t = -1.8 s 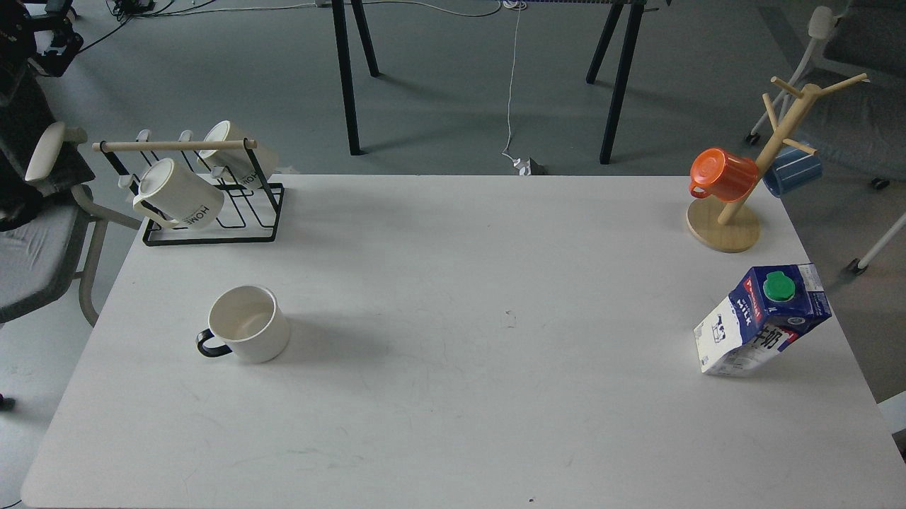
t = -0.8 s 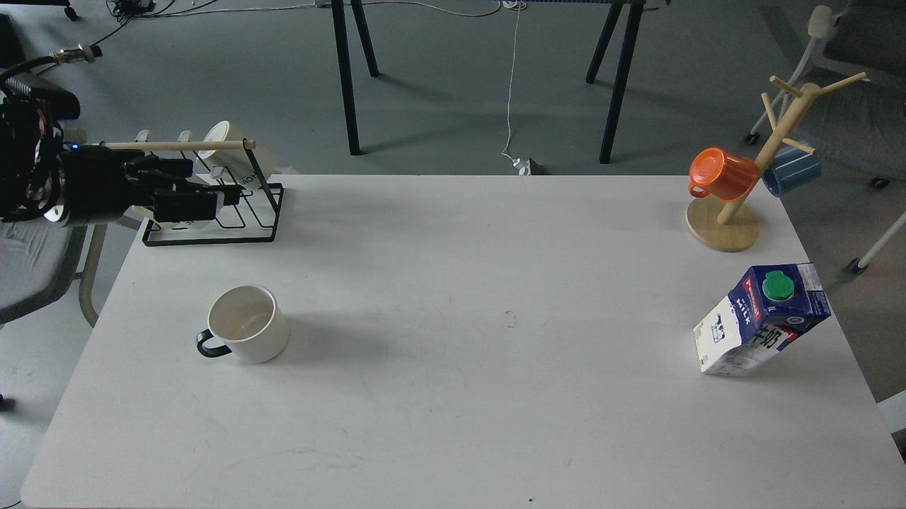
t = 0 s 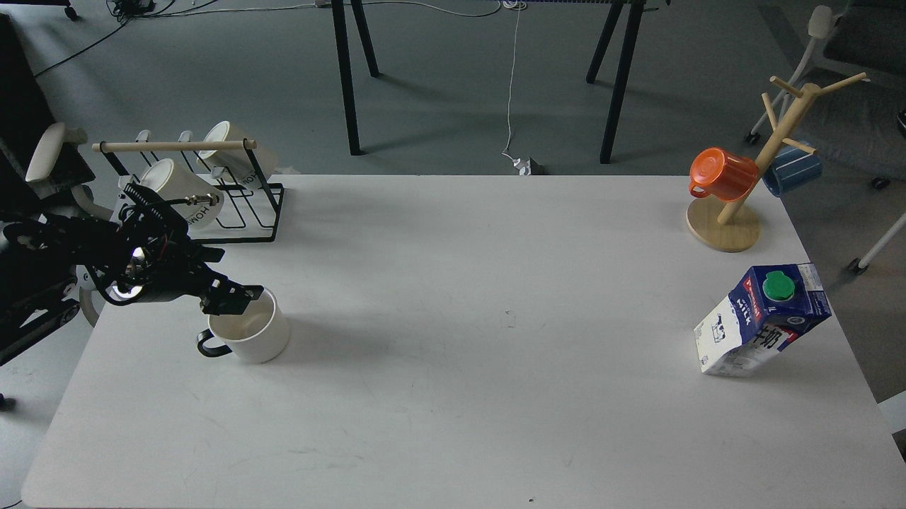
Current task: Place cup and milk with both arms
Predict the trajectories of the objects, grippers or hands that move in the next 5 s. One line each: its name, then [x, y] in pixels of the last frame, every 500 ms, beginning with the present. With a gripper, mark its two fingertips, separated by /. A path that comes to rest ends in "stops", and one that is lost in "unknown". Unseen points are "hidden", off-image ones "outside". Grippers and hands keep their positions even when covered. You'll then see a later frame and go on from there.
white mug with black handle: [246, 324] [246, 324] [245, 326] [248, 328] [287, 307] [357, 303] [426, 319] [442, 337] [444, 349] stops
robot's left gripper: [256, 289]/[218, 256] [244, 306]/[207, 274] [239, 315]/[210, 290] [241, 298]/[240, 297] [262, 294]/[261, 294] [350, 263]/[349, 262] [426, 290]/[425, 288] [438, 309]/[434, 304] [440, 325]/[430, 313] [451, 288]/[422, 274] [346, 4]/[357, 55]

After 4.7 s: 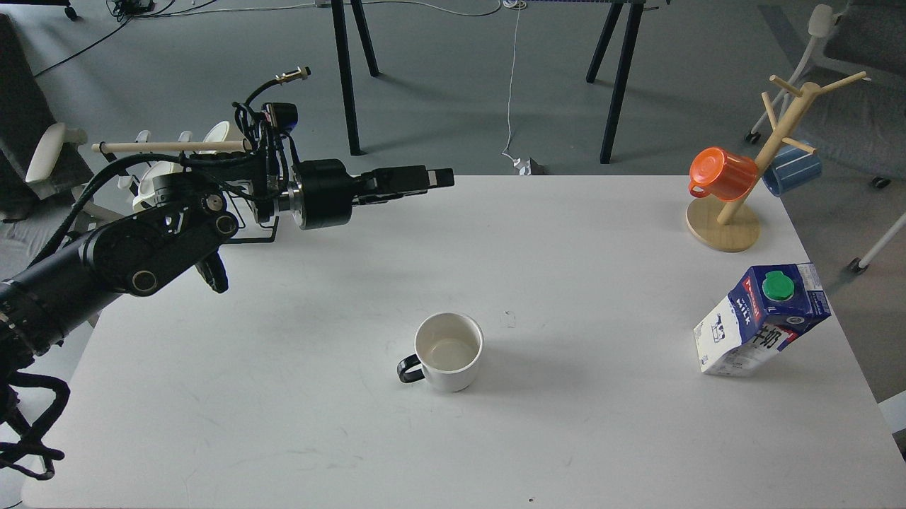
blue and white milk carton with green cap: [760, 320] [760, 320] [760, 320] [760, 320] [760, 320] [760, 320] [760, 320] [760, 320] [759, 319] [756, 316] [717, 274]
robot's left gripper: [451, 188]/[425, 195] outside outside/[208, 43] [200, 14]/[243, 72] [201, 29]/[242, 86] [201, 38]/[242, 95] [200, 44]/[241, 101] [200, 50]/[241, 106] [200, 57]/[240, 112] [201, 59]/[241, 114] [205, 71]/[242, 125]
robot's right gripper: outside outside outside [879, 421]/[811, 442] [786, 395]/[726, 415] [806, 359]/[742, 376] [801, 346]/[736, 360] [792, 335]/[728, 347] [789, 325]/[727, 333] [757, 322]/[742, 324] [715, 273]/[700, 276]

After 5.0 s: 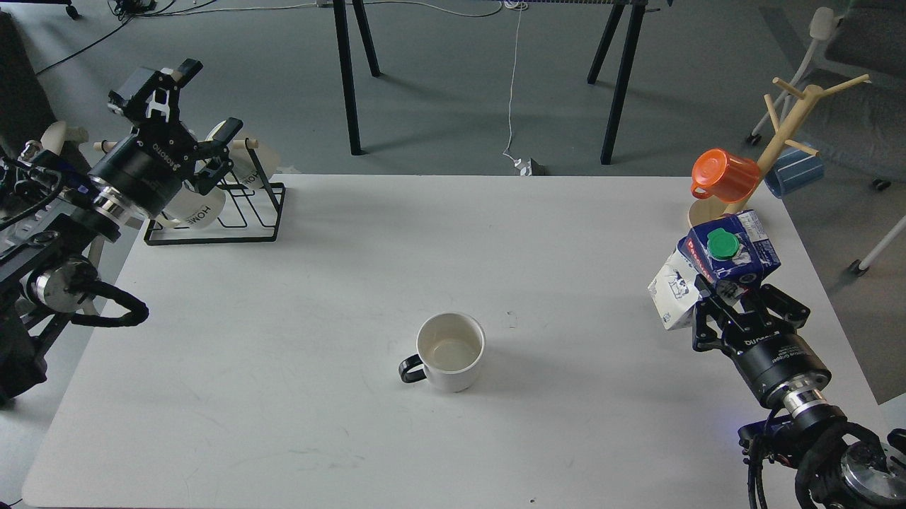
blue and white milk carton with green cap: [713, 270] [586, 263] [566, 298] [546, 306] [539, 322] [533, 330] [531, 336] [523, 336] stops
robot's right gripper: [707, 266]/[692, 270] [588, 268]/[573, 274] [567, 302]/[552, 309] [551, 309]/[536, 316] [543, 325]/[526, 333] [537, 328]/[516, 338] [552, 339]/[513, 357] [559, 337]/[505, 364] [549, 332]/[493, 362] [565, 351]/[508, 383] [622, 399]/[568, 447]

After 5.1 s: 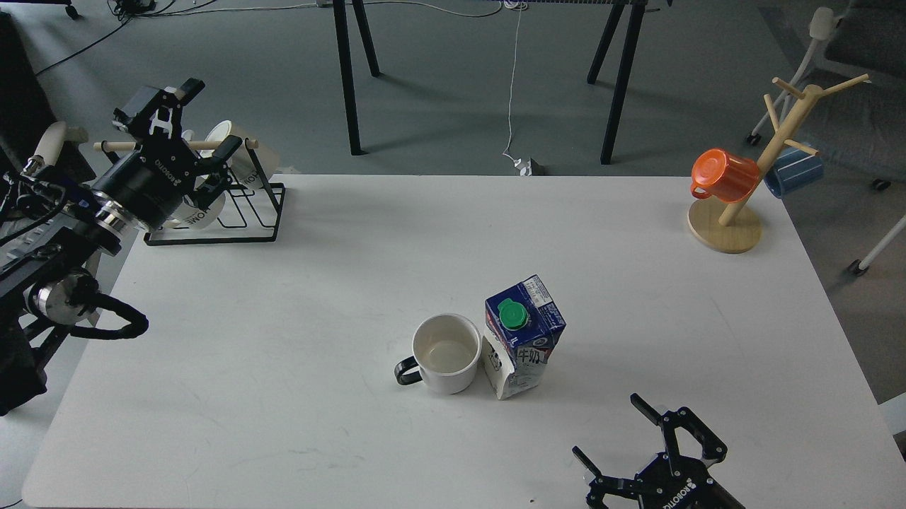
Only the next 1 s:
robot's right gripper: [645, 399]/[592, 448] [846, 268]/[772, 308] outside/[838, 134]

